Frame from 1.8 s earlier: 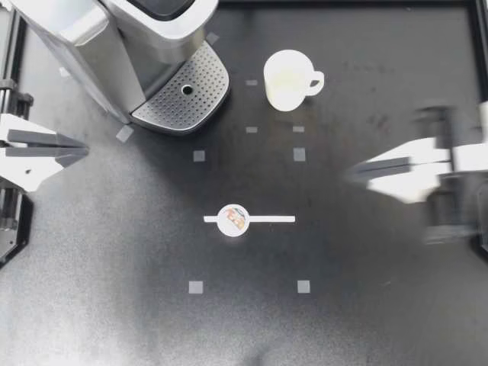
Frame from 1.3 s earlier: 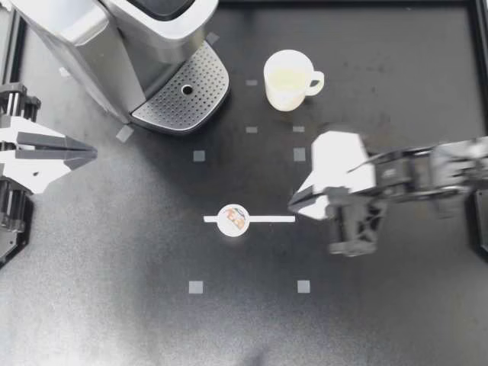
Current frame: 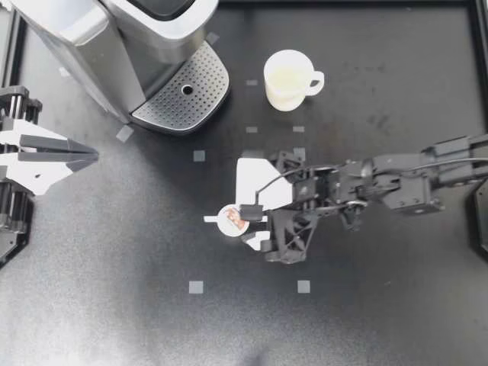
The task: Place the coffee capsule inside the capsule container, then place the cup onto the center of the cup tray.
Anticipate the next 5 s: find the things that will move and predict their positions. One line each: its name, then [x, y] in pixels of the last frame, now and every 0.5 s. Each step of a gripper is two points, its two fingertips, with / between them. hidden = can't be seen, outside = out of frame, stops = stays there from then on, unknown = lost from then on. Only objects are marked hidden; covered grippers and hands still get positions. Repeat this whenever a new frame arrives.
coffee capsule: [233, 220] [233, 220] [233, 220] [249, 210] [265, 200] [278, 196] [285, 197] stops
silver coffee machine lid: [162, 12] [162, 12] [162, 12] [162, 12] [162, 12] [162, 12] [162, 12] [162, 12] [162, 12] [158, 9] [151, 5]
robot's left gripper: [92, 154]/[92, 161] [92, 155]/[91, 161] [93, 156]/[92, 162] [95, 157]/[94, 163] [175, 157]/[176, 163] [175, 118]/[176, 124] [192, 80]/[193, 84] [187, 69]/[188, 72] [188, 44]/[189, 47] [186, 30]/[187, 33] outside
robot's right gripper: [245, 246]/[247, 191] [236, 251]/[238, 196] [230, 250]/[232, 198] [232, 239]/[233, 206] [247, 218]/[249, 181] [282, 213]/[284, 175] [290, 213]/[292, 176] stops

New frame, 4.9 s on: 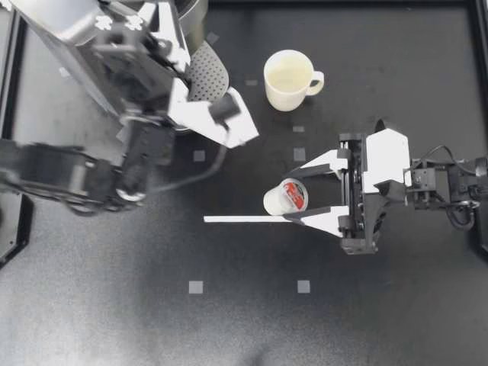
coffee capsule: [286, 197] [285, 197] [281, 196] [276, 194] [261, 119] [244, 27] [210, 11] [202, 10] [197, 11] [192, 15] [188, 16]
silver coffee machine lid: [152, 5] [146, 4] [141, 3] [135, 2] stops
robot's right gripper: [290, 213]/[291, 177] [288, 213]/[291, 177] [286, 211]/[288, 175] [280, 208]/[283, 172] [263, 190]/[266, 150] [246, 47]/[261, 4] [210, 25]/outside [199, 23]/outside [193, 22]/outside [184, 35]/outside [193, 40]/outside

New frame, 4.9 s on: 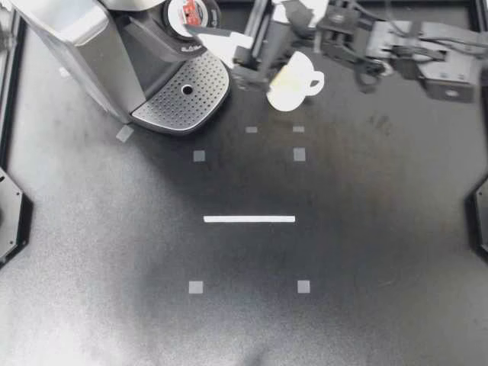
silver coffee machine lid: [133, 2] [133, 2] [137, 3] [152, 7] [156, 9] [159, 10] stops
robot's left gripper: outside outside outside outside outside [164, 7]/[167, 12] [172, 1]/[175, 6] outside [130, 18]/[133, 23] [110, 13]/[114, 18] [111, 13]/[114, 18]
robot's right gripper: [188, 34]/outside [227, 75]/[242, 22] [269, 71]/[280, 30] [282, 69]/[293, 27] [283, 68]/[294, 27] [287, 73]/[298, 32] [292, 86]/[302, 46] [330, 60]/[339, 24] [336, 69]/[339, 27] [331, 78]/[333, 39] [324, 86]/[328, 50]

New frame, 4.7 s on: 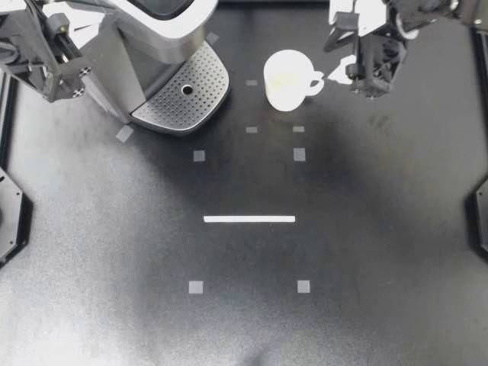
white mug: [290, 80] [290, 80] [290, 80] [290, 80] [289, 80] [281, 81] [248, 82] [225, 78] [202, 73] [194, 73] [190, 74]
robot's left gripper: [111, 13]/[114, 17] [111, 16]/[115, 21] [112, 18]/[116, 22] [113, 17]/[117, 22] [114, 17]/[118, 22] [115, 17]/[118, 22] [108, 19]/[111, 24] [93, 23]/[96, 28] stops
robot's right gripper: [327, 82]/[331, 45] [322, 86]/[326, 50] [322, 89]/[327, 54] [318, 99]/[323, 65] [318, 89]/[321, 72] [317, 83]/[318, 78] [274, 88]/[274, 82] [240, 77]/[241, 71] [228, 75]/[229, 69] [222, 78]/[222, 72] [217, 98]/[220, 64]

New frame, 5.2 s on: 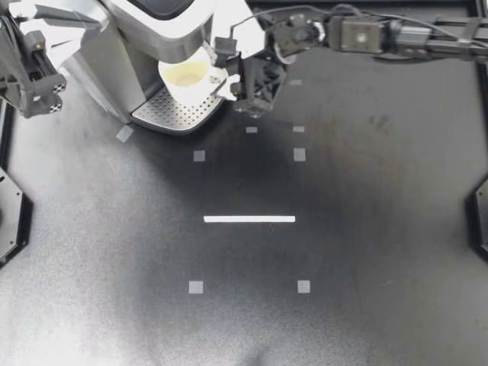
robot's left gripper: [94, 27]/[97, 32] [114, 7]/[117, 12] outside outside outside outside outside outside outside outside outside
robot's right gripper: [217, 95]/[221, 62] [253, 88]/[262, 53] [275, 95]/[287, 61] [277, 105]/[288, 71] [283, 104]/[294, 70] [282, 101]/[294, 68] [282, 100]/[294, 67] [281, 96]/[294, 63] [281, 97]/[294, 63] [280, 99]/[292, 65] [280, 106]/[292, 72]

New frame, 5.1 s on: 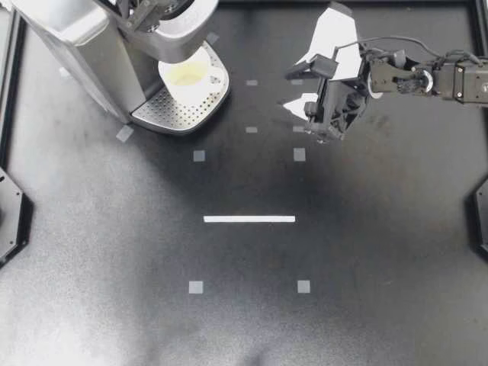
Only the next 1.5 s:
robot's left gripper: outside outside [166, 10]/[168, 16] [168, 103]/[168, 110]
robot's right gripper: [281, 107]/[292, 72] [284, 107]/[296, 72] [282, 114]/[295, 78] [285, 146]/[290, 130]

